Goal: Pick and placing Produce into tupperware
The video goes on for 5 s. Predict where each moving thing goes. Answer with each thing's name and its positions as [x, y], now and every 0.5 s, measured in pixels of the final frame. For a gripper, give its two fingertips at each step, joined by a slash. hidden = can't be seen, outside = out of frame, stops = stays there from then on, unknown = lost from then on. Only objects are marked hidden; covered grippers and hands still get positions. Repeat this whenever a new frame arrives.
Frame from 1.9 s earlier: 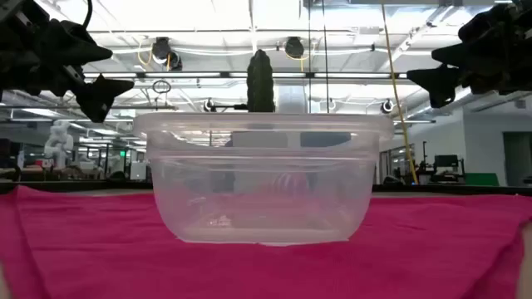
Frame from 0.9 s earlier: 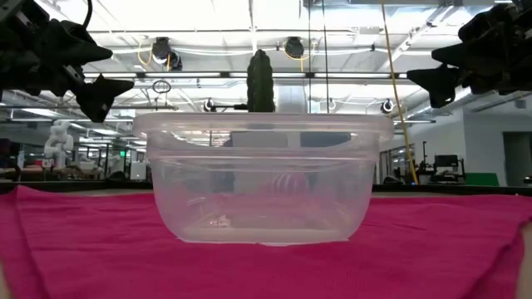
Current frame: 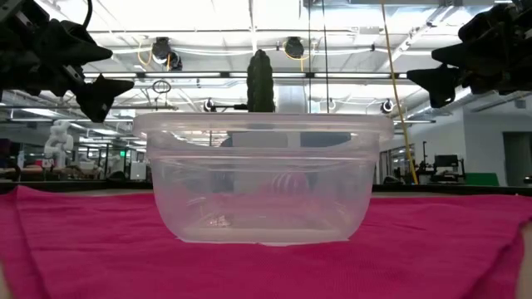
robot's left gripper: [132, 85]/[110, 55] [132, 84]/[110, 54] [136, 79]/[115, 50] [139, 80]/[123, 49] [123, 45]/[112, 15] [127, 91]/[130, 71] [164, 95]/[168, 83] [179, 129]/[175, 134] [199, 138]/[191, 150] [202, 142]/[194, 153] [199, 141]/[197, 151]
robot's right gripper: [431, 73]/[408, 89] [431, 72]/[408, 89] [431, 51]/[408, 70] [430, 22]/[409, 42] [376, 38]/[373, 49] [374, 78]/[374, 81] [382, 87]/[380, 88] [378, 84]/[377, 86] [369, 77]/[369, 81] [363, 73]/[365, 77] [363, 73]/[365, 78]

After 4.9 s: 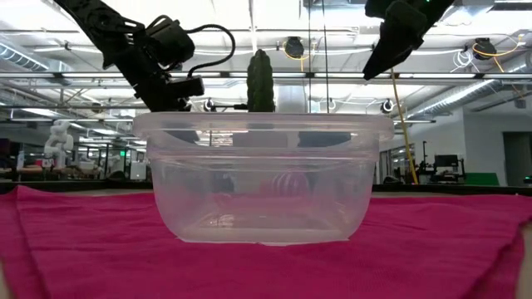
robot's left gripper: [199, 141]/[197, 151] [201, 146]/[189, 157] [201, 139]/[184, 144] [209, 162]/[192, 164] [213, 162]/[195, 165] [212, 164]/[194, 167] [209, 176]/[190, 179] [212, 178]/[194, 181] [209, 179]/[196, 180] [211, 164]/[209, 162] [210, 167]/[211, 166]

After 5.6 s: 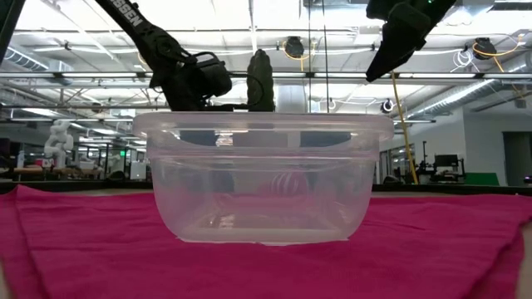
robot's left gripper: [213, 174]/[217, 174] [216, 171]/[222, 172] [216, 172]/[221, 174] [216, 176]/[222, 178] [221, 177]/[227, 179] [218, 188]/[225, 189] stops

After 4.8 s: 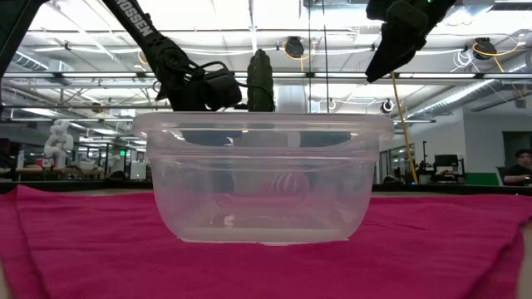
purple toy grapes: [223, 180] [223, 179] [222, 162] [217, 113] [211, 49] [214, 20] [244, 53] [261, 104] [264, 144] [268, 161] [274, 179]
robot's left gripper: [219, 188]/[224, 190] [220, 188]/[225, 191] [218, 174]/[222, 175] [221, 120]/[225, 112] [216, 64]/[215, 39] [228, 43]/[228, 9] [255, 66]/[260, 29] [267, 116]/[278, 93] [268, 141]/[281, 126] [270, 168]/[282, 159] [272, 167]/[283, 158]

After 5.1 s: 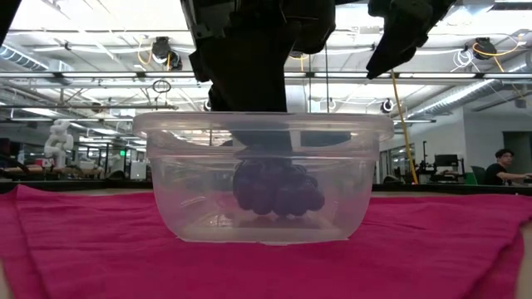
robot's left gripper: [271, 167]/[282, 158] [237, 60]/[238, 31] [179, 76]/[187, 80] [177, 144]/[180, 151] [182, 157]/[182, 159] [166, 158]/[165, 160] [173, 158]/[173, 160] [176, 157]/[173, 160] [173, 168]/[169, 172] [174, 179]/[169, 187] [175, 179]/[167, 187]

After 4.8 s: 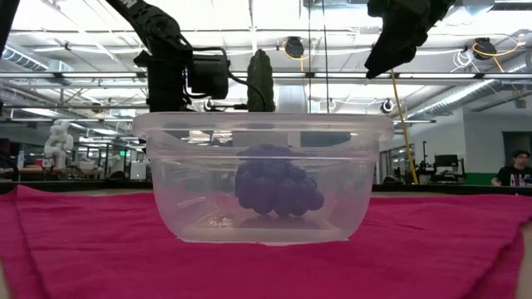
robot's left gripper: [174, 179]/[168, 187] [180, 177]/[172, 183] [185, 177]/[178, 177] [183, 183]/[176, 184] [177, 192]/[171, 195] [177, 193]/[172, 196] [174, 193]/[170, 196] [173, 193]/[169, 196] [172, 193]/[171, 195] [170, 189]/[169, 191] [164, 164]/[164, 163]

